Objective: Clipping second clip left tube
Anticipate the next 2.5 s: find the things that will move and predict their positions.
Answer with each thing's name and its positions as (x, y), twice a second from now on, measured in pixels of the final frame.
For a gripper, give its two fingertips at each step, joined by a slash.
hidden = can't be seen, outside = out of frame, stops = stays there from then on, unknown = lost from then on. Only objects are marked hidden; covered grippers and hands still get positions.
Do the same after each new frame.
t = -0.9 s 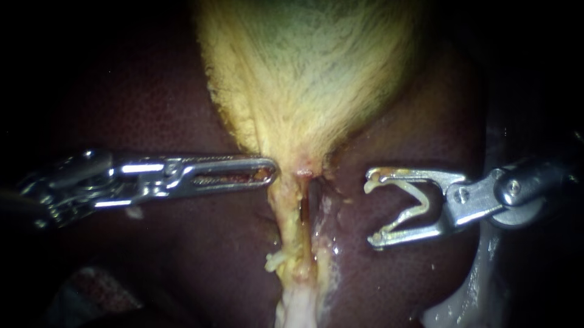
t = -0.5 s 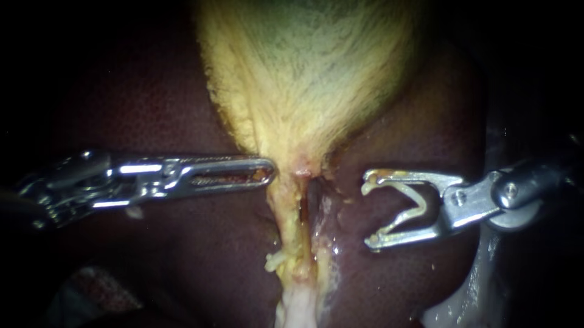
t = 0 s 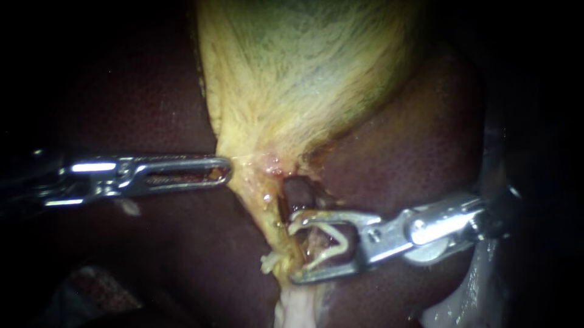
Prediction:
white surgical clip: (320, 244) (300, 240) (297, 240) (276, 251) stops
right clip applier gripper: (293, 217)/(292, 279) (273, 213)/(273, 271) (275, 213)/(272, 265) (255, 229)/(250, 277) (249, 250)/(246, 265) (249, 248)/(248, 261)

